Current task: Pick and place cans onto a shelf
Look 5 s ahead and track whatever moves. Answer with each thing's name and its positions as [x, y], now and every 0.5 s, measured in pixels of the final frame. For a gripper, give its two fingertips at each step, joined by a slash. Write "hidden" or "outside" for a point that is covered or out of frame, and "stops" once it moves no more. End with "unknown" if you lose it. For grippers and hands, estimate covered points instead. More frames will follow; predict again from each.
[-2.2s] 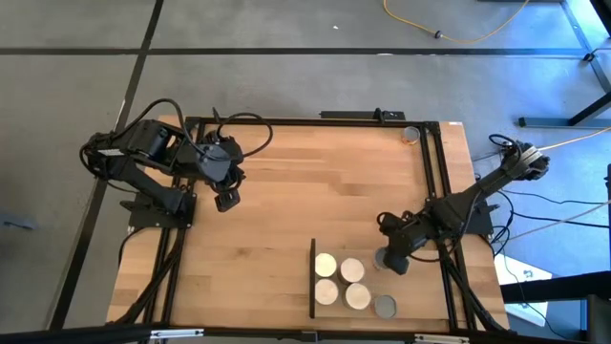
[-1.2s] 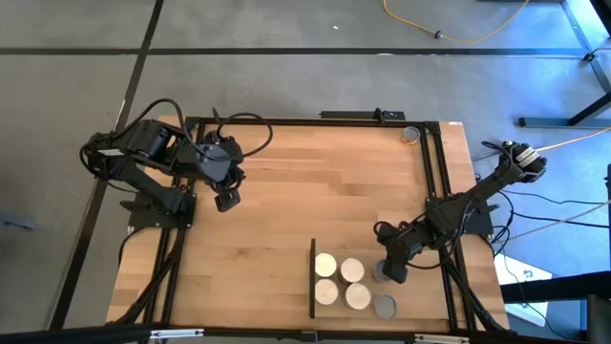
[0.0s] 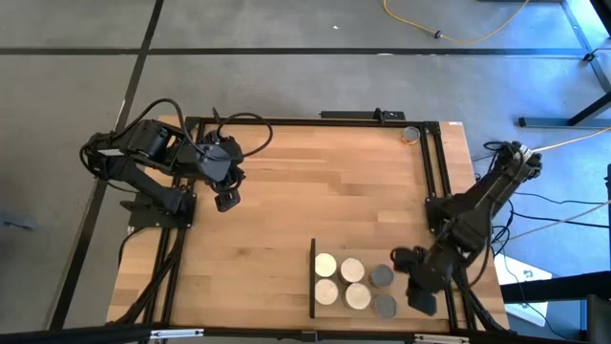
robot's left gripper: [245, 174]/[245, 178] [245, 174]/[246, 177] [245, 174]/[246, 177] [244, 175]/[244, 178] [242, 167]/[244, 170] [241, 146]/[243, 148] [237, 119]/[240, 120] [237, 111]/[238, 112] [234, 113]/[237, 114] [217, 135]/[220, 136] [222, 134]/[225, 134]
robot's right gripper: [407, 295]/[407, 294] [395, 331]/[395, 330] [389, 330]/[389, 330] [386, 337]/[386, 337] [373, 304]/[373, 304] [369, 206]/[370, 205] [385, 134]/[386, 134] [398, 116]/[399, 115] [394, 111]/[395, 110] [390, 111]/[391, 111] [389, 110]/[390, 109]

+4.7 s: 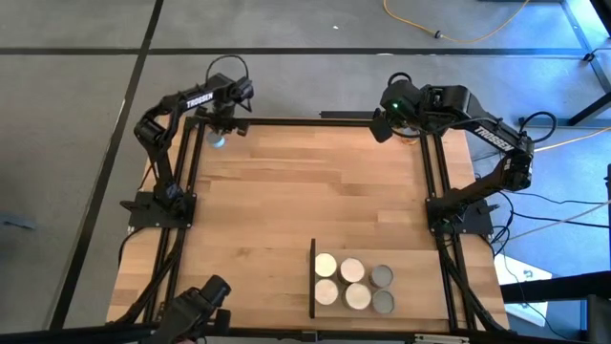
robot's left gripper: [219, 133]/[221, 134] [220, 132]/[223, 133] [219, 133]/[222, 133] [218, 138]/[221, 138] [222, 136]/[224, 137] [223, 134]/[226, 135] [221, 140]/[224, 140] [222, 140]/[223, 141] [237, 143]/[237, 143] [265, 164]/[265, 164] [283, 188]/[283, 188]

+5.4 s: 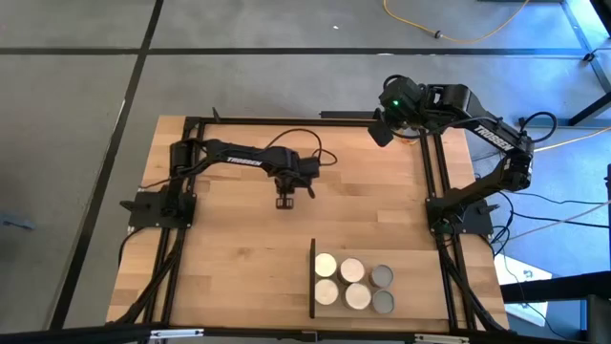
robot's left gripper: [288, 189]/[288, 190] [299, 182]/[299, 185] [299, 169]/[300, 169] [278, 145]/[278, 146] [240, 156]/[240, 156] [227, 171]/[227, 171] stops
robot's right gripper: [385, 114]/[386, 114] [385, 114]/[386, 114] [383, 118]/[384, 117] [367, 126]/[368, 126] [316, 155]/[317, 154] [303, 178]/[303, 177] [295, 186]/[294, 181] [296, 194]/[295, 189] stops

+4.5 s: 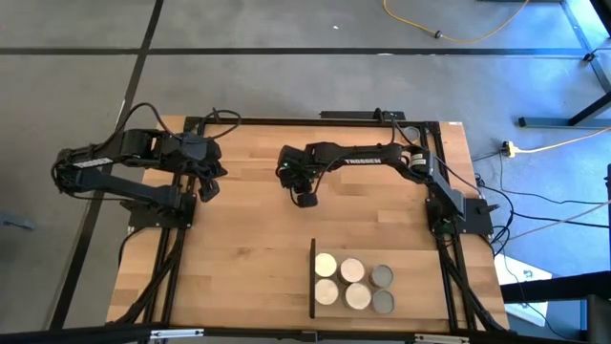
robot's right gripper: [294, 190]/[293, 185] [295, 192]/[294, 187] [295, 193]/[294, 189] [295, 184]/[295, 184] [294, 177]/[294, 176] [306, 176]/[306, 176] [315, 178]/[315, 178] [320, 174]/[320, 174] [328, 168]/[328, 168] [366, 181]/[366, 181] [401, 219]/[401, 219]

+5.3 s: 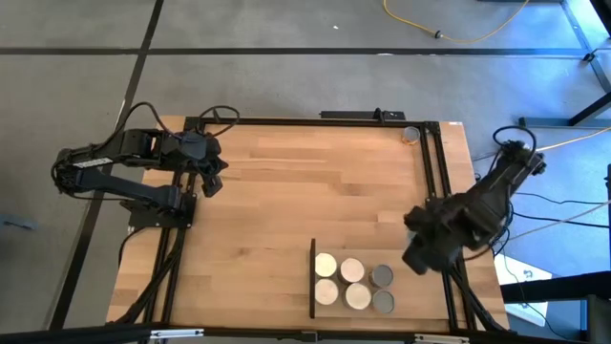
light blue can with gray lid: [416, 237] hidden hidden hidden hidden hidden [398, 291] stops
robot's right gripper: [412, 244]/[412, 244] [411, 283]/[411, 283] [406, 306]/[406, 306] [410, 307]/[411, 306] [399, 300]/[401, 299] [396, 302]/[397, 300] [400, 297]/[401, 296] [408, 301]/[409, 299] stops

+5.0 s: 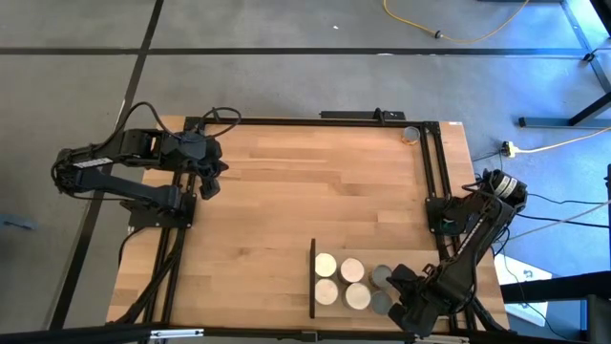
light blue can with gray lid: [401, 291] [400, 290] hidden [408, 287] [408, 289] [408, 289] [410, 295] stops
robot's right gripper: [405, 301]/[408, 298] [406, 289]/[406, 289] [413, 273]/[413, 273] [410, 267]/[410, 267] [402, 270]/[402, 270] [402, 273]/[402, 273] [400, 286]/[400, 286] [399, 275]/[399, 275] [405, 285]/[405, 285] [404, 283]/[404, 283] [409, 260]/[409, 260]

